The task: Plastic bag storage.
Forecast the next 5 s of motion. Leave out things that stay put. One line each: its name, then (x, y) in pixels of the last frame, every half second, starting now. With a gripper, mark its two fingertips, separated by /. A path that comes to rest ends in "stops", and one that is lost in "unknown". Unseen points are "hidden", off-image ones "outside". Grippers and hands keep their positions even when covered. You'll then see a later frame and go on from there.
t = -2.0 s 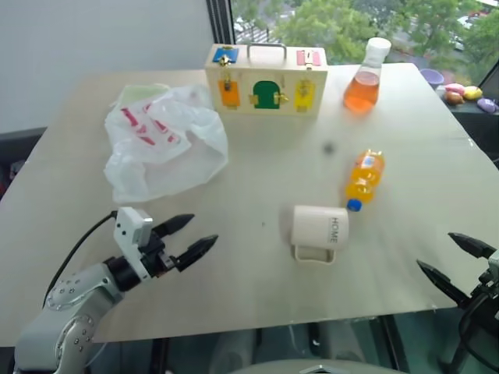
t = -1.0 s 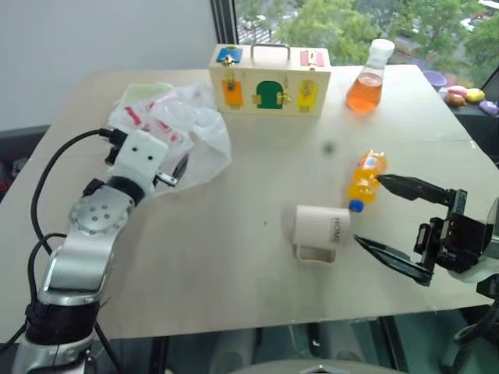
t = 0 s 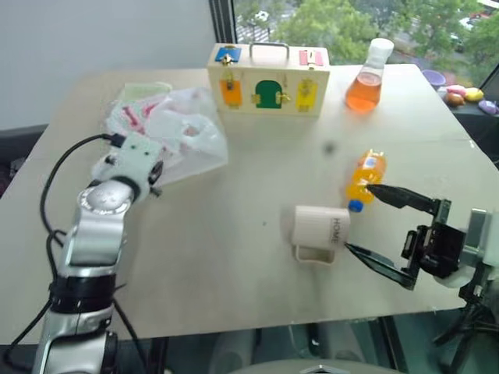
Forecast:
white plastic bag with red print: (164, 138) (156, 139) (153, 142) (160, 146) (203, 159) (210, 157) (214, 151) (216, 165) (218, 176) (221, 184) (227, 187)
cream HOME mug: (320, 231) (320, 231) (320, 231) (320, 231) (310, 227) (281, 214) (244, 188) (274, 158) (261, 156) (247, 170) (231, 179)
left gripper: (140, 153)/(163, 161) (140, 153)/(159, 158) (154, 144)/(163, 148) (179, 136)/(183, 138) (234, 116)/(235, 120) (242, 110)/(243, 115) (250, 113)/(252, 118) (250, 141)/(251, 145) (255, 130)/(256, 134) (260, 129)/(260, 134) (261, 127)/(262, 130)
right gripper: (344, 244)/(365, 186) (339, 236)/(360, 181) (336, 233)/(357, 179) (335, 257)/(353, 212) (326, 237)/(344, 219) (292, 223)/(298, 218) (254, 196)/(259, 192) (277, 164)/(282, 161) (268, 157)/(273, 155) (255, 172)/(260, 169) (242, 188)/(246, 184)

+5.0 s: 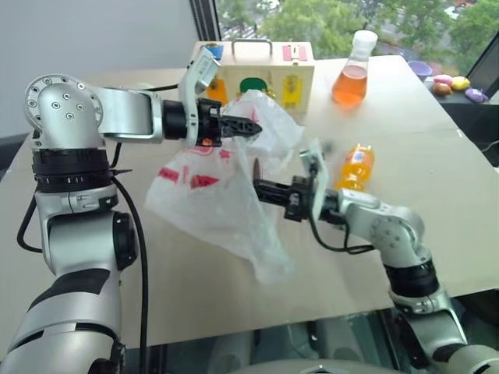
white plastic bag with red print: (227, 187) (232, 185) (239, 185) (240, 186) (242, 185) (232, 181) (228, 190) (226, 199) (224, 187) (229, 187) (235, 187)
cream HOME mug: (231, 179) hidden hidden hidden hidden hidden (215, 192) hidden hidden hidden hidden
orange soda bottle with blue cap: (365, 179) (365, 179) (365, 179) (365, 181) (365, 183) (278, 203) (269, 178) hidden hidden hidden hidden
left gripper: (261, 127)/(262, 130) (260, 129)/(260, 132) (260, 122)/(261, 127) (263, 121)/(265, 126) (263, 120)/(264, 125) (257, 122)/(258, 126) (253, 149)/(253, 152) (267, 141)/(268, 145) (250, 132)/(251, 139) (254, 159)/(255, 181) (258, 186)/(260, 223)
right gripper: (242, 188)/(246, 184) (228, 198)/(232, 178) (306, 175)/(337, 146) (332, 174)/(364, 156) (348, 179)/(376, 168) (260, 212)/(281, 195) (253, 176)/(271, 163) (228, 173)/(246, 158) (260, 184)/(284, 164) (276, 193)/(297, 172) (292, 201)/(310, 181)

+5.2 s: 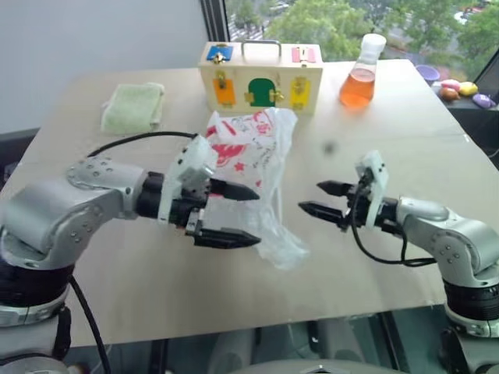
white plastic bag with red print: (237, 187) (236, 189) (233, 190) (222, 184) (213, 178) (209, 171) (208, 166) (212, 173) (218, 178) (222, 179) (226, 180)
orange soda bottle with blue cap: hidden hidden hidden hidden (232, 182) (227, 182) (224, 183) (233, 180) (241, 178) (237, 179) (233, 181)
left gripper: (260, 197)/(261, 240) (292, 217)/(268, 264) (265, 251)/(258, 264) (223, 242)/(220, 247) (201, 206)/(199, 211) (215, 157)/(214, 162) (227, 144)/(226, 149) (225, 161)/(224, 166) (225, 174)/(224, 180) (204, 188)/(202, 199) (203, 208)/(202, 223)
right gripper: (298, 205)/(316, 185) (333, 222)/(355, 197) (335, 207)/(362, 182) (288, 179)/(309, 156) (276, 144)/(292, 127) (305, 126)/(323, 114) (292, 142)/(306, 131) (273, 150)/(282, 142) (269, 155)/(274, 151) (283, 154)/(287, 150) (295, 153)/(298, 150)

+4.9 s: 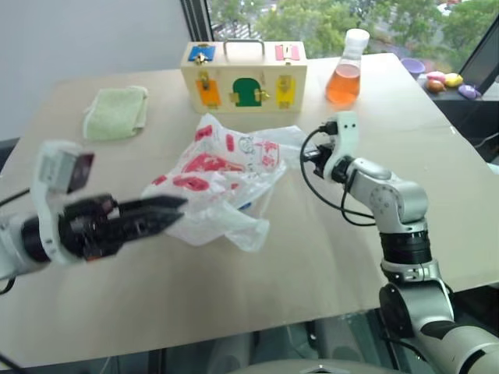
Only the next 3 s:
white plastic bag with red print: (226, 181) (226, 178) (222, 162) (214, 104) (250, 59) (281, 94) (287, 157)
orange soda bottle with blue cap: (233, 181) hidden hidden (229, 148) (249, 122) (287, 132) (296, 153)
left gripper: (188, 200)/(184, 214) (256, 220)/(261, 233) (244, 137)/(247, 140) (103, 0)/(109, 1) (134, 0)/(140, 0) (162, 58)/(167, 59) (183, 144)/(186, 146)
right gripper: (295, 153)/(298, 150) (294, 154)/(297, 151) (297, 147)/(300, 144) (309, 99)/(312, 96) (361, 27)/(365, 25) (390, 77)/(392, 75) (366, 192)/(368, 189)

